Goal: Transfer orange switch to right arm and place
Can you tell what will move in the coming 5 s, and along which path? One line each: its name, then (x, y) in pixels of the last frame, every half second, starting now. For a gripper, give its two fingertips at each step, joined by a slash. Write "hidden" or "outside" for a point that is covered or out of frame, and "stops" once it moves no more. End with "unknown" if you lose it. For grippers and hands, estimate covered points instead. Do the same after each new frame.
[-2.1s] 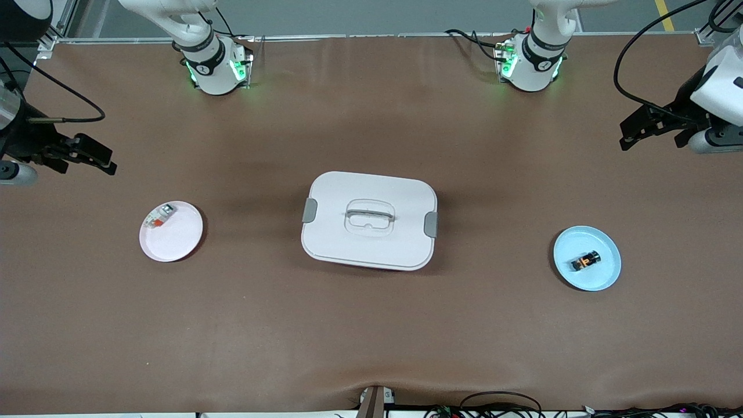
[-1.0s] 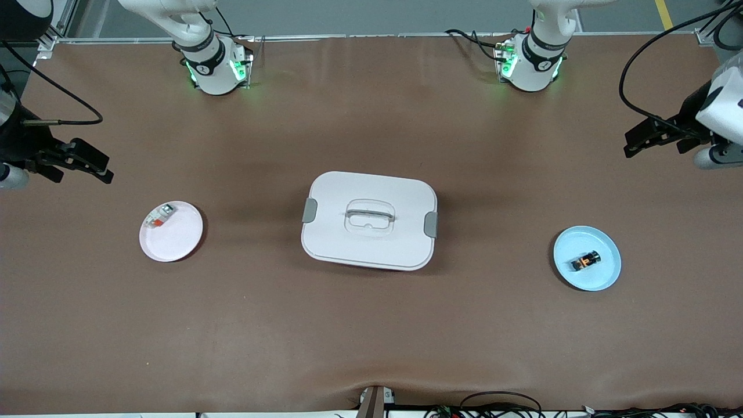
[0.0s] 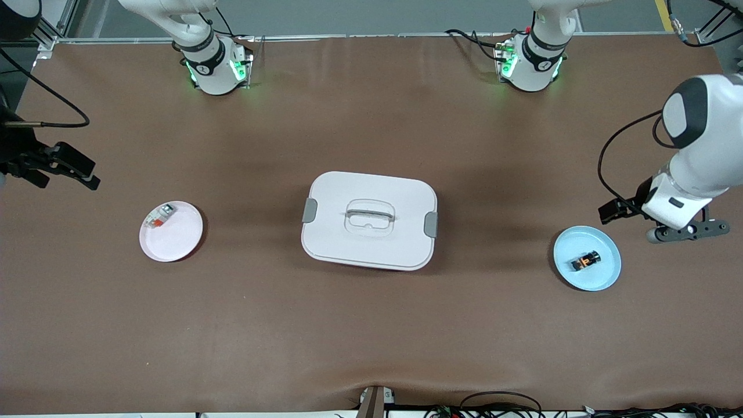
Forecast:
orange and black switch: (586, 261) (586, 261) (586, 261) (586, 261) (584, 262) (580, 262) (581, 263) (585, 267) (563, 255) (523, 234) (467, 205)
robot's left gripper: (604, 221)/(643, 216) (596, 250)/(628, 242) (581, 261)/(611, 253) (578, 266)/(606, 255) (578, 268)/(606, 256) (573, 267)/(601, 255) (575, 266)/(596, 257) (582, 272)/(604, 263) (574, 262)/(599, 253) (519, 241)/(543, 230) (460, 212)/(480, 195)
robot's right gripper: (48, 184)/(95, 186) (37, 186)/(83, 189) (49, 192)/(94, 195) (53, 195)/(98, 198) (55, 195)/(99, 198) (60, 196)/(104, 199) (65, 196)/(109, 199) (81, 196)/(126, 197) (117, 186)/(161, 188) (210, 159)/(253, 161) (275, 165)/(311, 165)

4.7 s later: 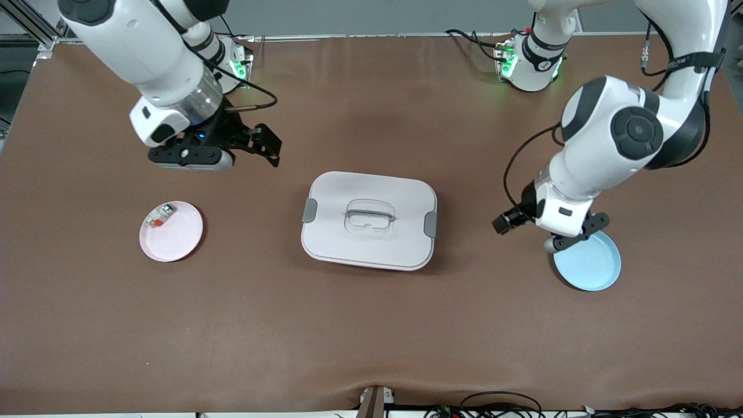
orange and black switch: (503, 223) (443, 193) (406, 185) (381, 181) (373, 179) (367, 179) (365, 179) (363, 178) stops
robot's left gripper: (498, 229)/(521, 217) (435, 197)/(453, 178) (388, 180)/(403, 157) (376, 187)/(389, 162) (365, 180)/(378, 154) (358, 180)/(371, 155) stops
robot's right gripper: (235, 162)/(276, 163) (291, 164)/(324, 164) (317, 157)/(342, 159) (332, 156)/(357, 159) (342, 167)/(368, 171) (350, 172)/(378, 175) (349, 166)/(380, 166) (348, 169)/(379, 169) (349, 172)/(378, 172) (361, 172)/(375, 172) (361, 173)/(375, 173)

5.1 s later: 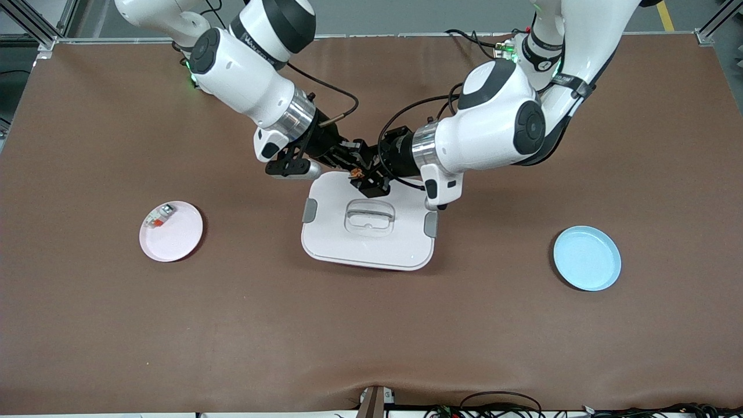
orange and black switch: (359, 176) (319, 183) (276, 191) (222, 204) (168, 217) (149, 225) (156, 230) (166, 232) (173, 232) stops
robot's left gripper: (354, 182)/(368, 153) (389, 193)/(404, 158) (461, 221)/(483, 193) (540, 240)/(574, 220) (599, 221)/(643, 208) (612, 200)/(660, 189) (629, 188)/(679, 181) (627, 169)/(679, 162) (638, 150)/(691, 145) (636, 147)/(689, 142) (632, 143)/(684, 138)
robot's right gripper: (360, 173)/(374, 173) (339, 175)/(354, 174) (269, 193)/(284, 186) (182, 213)/(195, 200) (129, 230)/(138, 215) (146, 228)/(153, 215) (154, 236)/(159, 223) (167, 236)/(171, 223) (171, 238)/(175, 225) stops

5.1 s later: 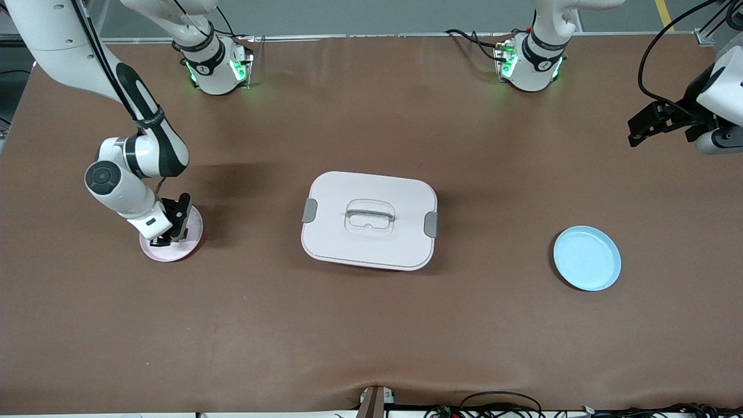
robot's right gripper: (173, 240)/(176, 227) (166, 249)/(175, 222) (154, 256)/(167, 228) (139, 255)/(170, 238) (127, 254)/(163, 244) (120, 241)/(156, 234) (98, 225)/(139, 221) (75, 201)/(119, 197) (62, 178)/(108, 175) (59, 168)/(104, 168) (54, 168)/(99, 169)

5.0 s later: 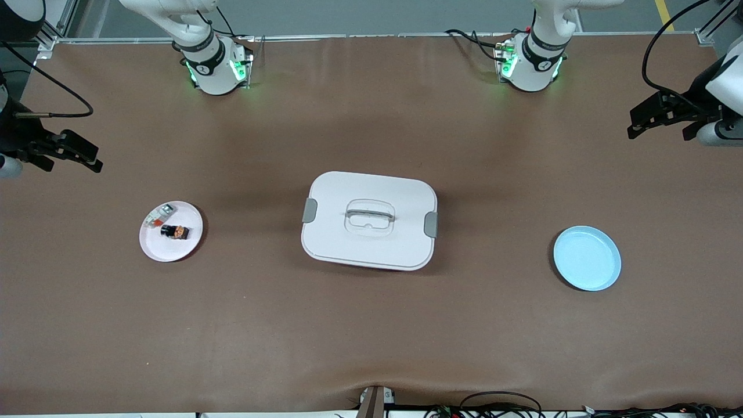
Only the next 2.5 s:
robot's right gripper: (54, 168)/(99, 169) (38, 168)/(85, 170) (38, 165)/(84, 168) (42, 162)/(88, 164) stops

